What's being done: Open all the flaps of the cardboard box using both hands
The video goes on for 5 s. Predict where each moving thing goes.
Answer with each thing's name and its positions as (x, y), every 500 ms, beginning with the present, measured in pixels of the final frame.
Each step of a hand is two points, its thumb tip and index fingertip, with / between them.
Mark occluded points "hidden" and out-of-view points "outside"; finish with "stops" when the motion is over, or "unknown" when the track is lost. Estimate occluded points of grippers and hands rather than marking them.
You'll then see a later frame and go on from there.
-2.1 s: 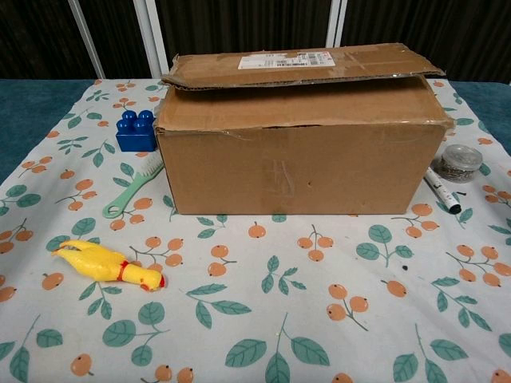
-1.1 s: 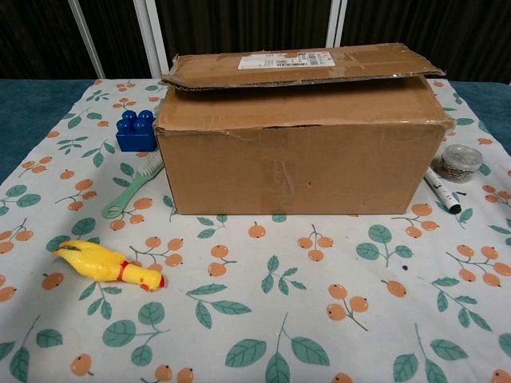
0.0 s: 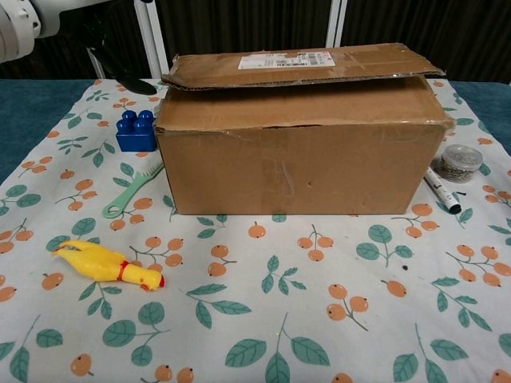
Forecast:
brown cardboard box: (302, 131) (302, 130) (302, 123) (302, 117) (302, 117) (302, 130) stops
left robot hand: (155, 92)/(164, 0) (185, 89)/(204, 4) (198, 39)/(212, 0) outside outside outside outside outside outside outside outside

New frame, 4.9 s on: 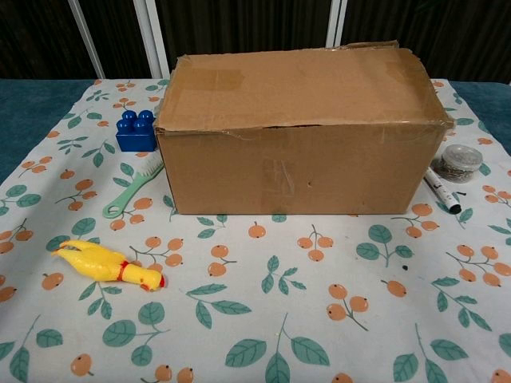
brown cardboard box: (302, 130) (302, 130) (302, 130) (302, 125) (302, 115) (303, 110) (303, 110) (304, 121) (305, 144) (304, 152) (304, 152)
right robot hand: (418, 9)/(415, 0) (392, 39)/(389, 23) (386, 47)/(374, 35) (378, 36)/(359, 28) outside outside outside outside (436, 23)/(446, 9) (458, 34)/(467, 16) outside

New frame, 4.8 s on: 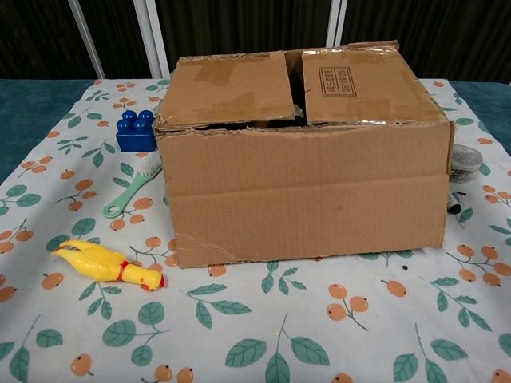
brown cardboard box: (304, 152) (304, 152) (304, 152) (304, 152) (304, 152) (304, 152) (303, 151) (301, 150) (300, 146) (300, 144) (287, 143)
left robot hand: outside outside outside (196, 18)/(229, 15) (267, 53)/(292, 56) (286, 79)/(303, 94) (286, 79)/(298, 103) (283, 52)/(289, 65) (267, 2)/(271, 12) outside outside

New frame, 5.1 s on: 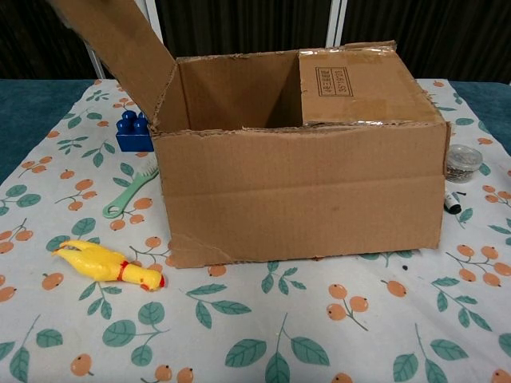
right robot hand: outside outside outside outside outside outside (329, 14)/(281, 26) (299, 66)/(255, 82) (299, 86)/(274, 109) (312, 90)/(305, 110) (327, 51)/(321, 72)

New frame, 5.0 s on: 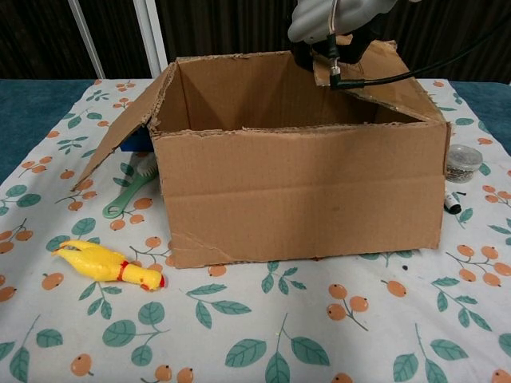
brown cardboard box: (287, 151) (291, 145) (324, 139) (323, 137) (327, 131) (337, 121) (338, 121) (339, 122) (338, 126) (337, 132) (336, 132)
right robot hand: (327, 51)/(321, 72) (363, 19)/(357, 38) (403, 4)/(395, 18) (423, 2)/(403, 11) outside outside outside outside outside outside outside

